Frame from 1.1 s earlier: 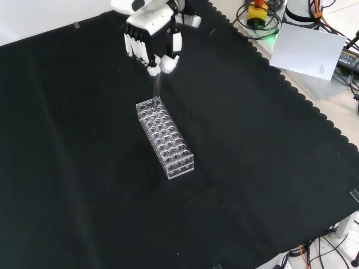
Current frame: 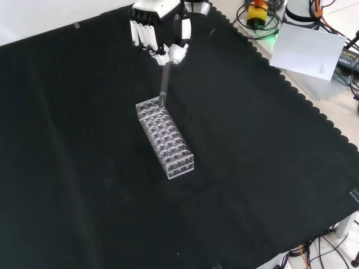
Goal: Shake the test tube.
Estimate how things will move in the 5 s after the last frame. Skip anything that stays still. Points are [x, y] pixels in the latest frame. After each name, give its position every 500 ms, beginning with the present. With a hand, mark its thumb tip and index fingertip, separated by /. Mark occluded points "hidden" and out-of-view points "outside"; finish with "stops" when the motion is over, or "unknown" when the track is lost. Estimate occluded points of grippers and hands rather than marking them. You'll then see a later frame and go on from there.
clear glass test tube: [165, 82] [165, 84] [150, 64] [142, 49] [145, 52] [155, 70] [154, 76] [149, 70] stops
white and black robot hand: [173, 58]/[164, 62] [173, 60]/[165, 63] [158, 44]/[148, 47] [149, 29]/[140, 31] [153, 32]/[143, 34] [163, 47]/[154, 50] [162, 52]/[152, 56] [157, 47]/[147, 50] stops

